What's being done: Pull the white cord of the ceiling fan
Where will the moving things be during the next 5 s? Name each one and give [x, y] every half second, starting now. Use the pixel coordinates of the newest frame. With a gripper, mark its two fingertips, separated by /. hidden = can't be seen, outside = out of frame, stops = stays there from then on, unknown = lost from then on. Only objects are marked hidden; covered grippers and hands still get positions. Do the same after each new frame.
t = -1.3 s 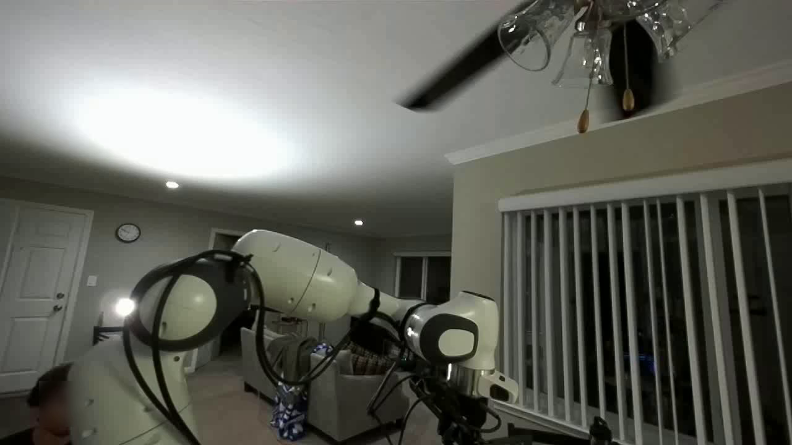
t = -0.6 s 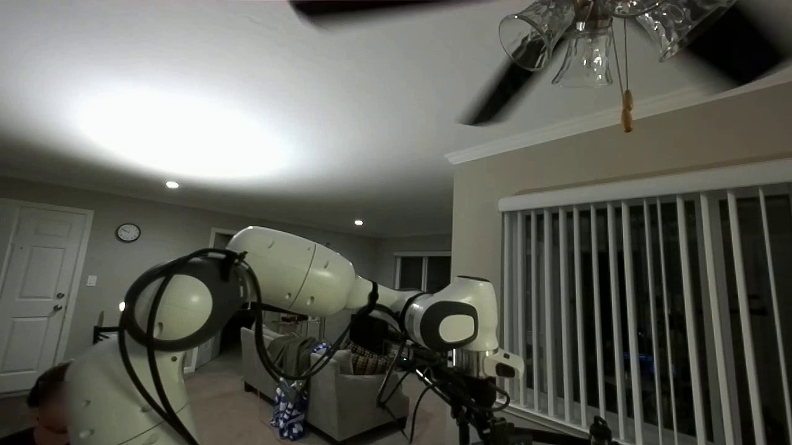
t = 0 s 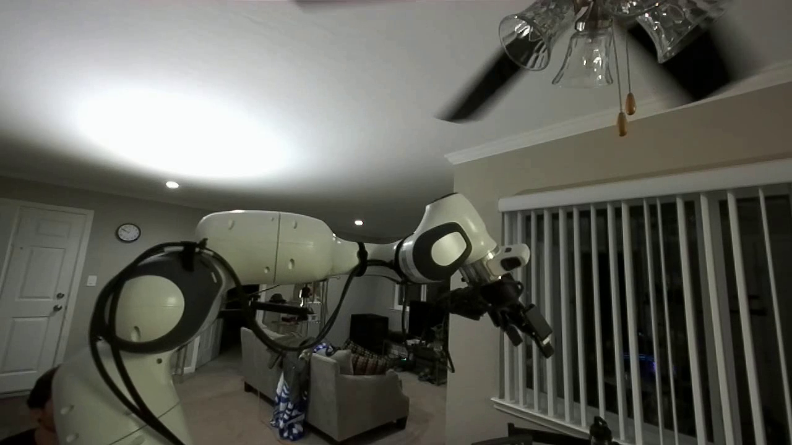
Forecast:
gripper: [547, 356]/[519, 345] [593, 294]/[561, 291] [599, 269]/[567, 269] [603, 219]/[573, 225] [609, 136]/[583, 156] [626, 121]/[600, 143] [629, 115]/[604, 138] [632, 116]/[614, 133] [628, 121]/[623, 126] [629, 122]/[624, 126] [639, 118]/[634, 123]

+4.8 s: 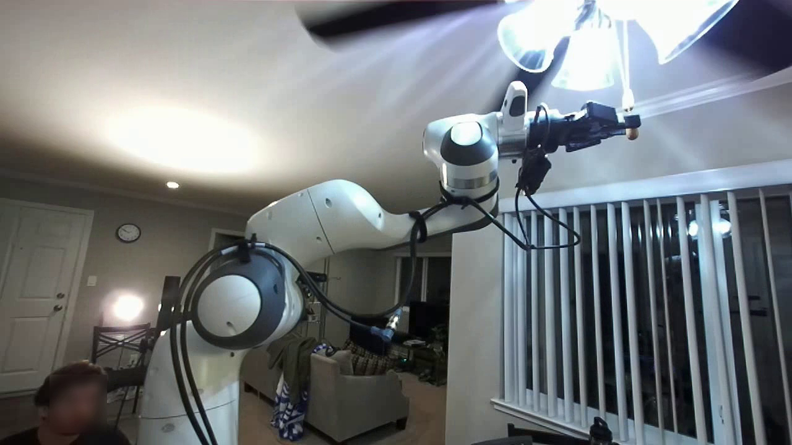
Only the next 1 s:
white pull cord with wooden knob: [622, 84] [621, 83] [643, 72]

